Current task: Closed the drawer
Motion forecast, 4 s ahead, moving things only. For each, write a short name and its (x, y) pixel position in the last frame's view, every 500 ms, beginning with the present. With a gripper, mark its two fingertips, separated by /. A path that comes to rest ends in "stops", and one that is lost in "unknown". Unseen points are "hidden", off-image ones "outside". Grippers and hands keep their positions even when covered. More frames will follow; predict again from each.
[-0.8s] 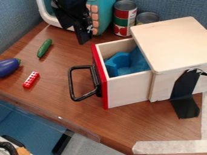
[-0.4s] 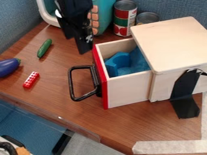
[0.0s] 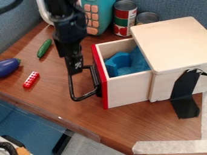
wooden drawer with red front and black handle: (118, 74) (118, 74) (118, 74) (119, 74) (129, 72) (143, 70) (158, 67) (162, 66) (162, 66)
black robot gripper: (77, 74)/(74, 70) (62, 87)/(61, 83) (55, 96)/(55, 92) (64, 100)/(62, 96) (76, 99)/(74, 95) (91, 94)/(88, 90) (106, 88)/(103, 85) (109, 88)/(107, 85) (99, 87)/(97, 84)

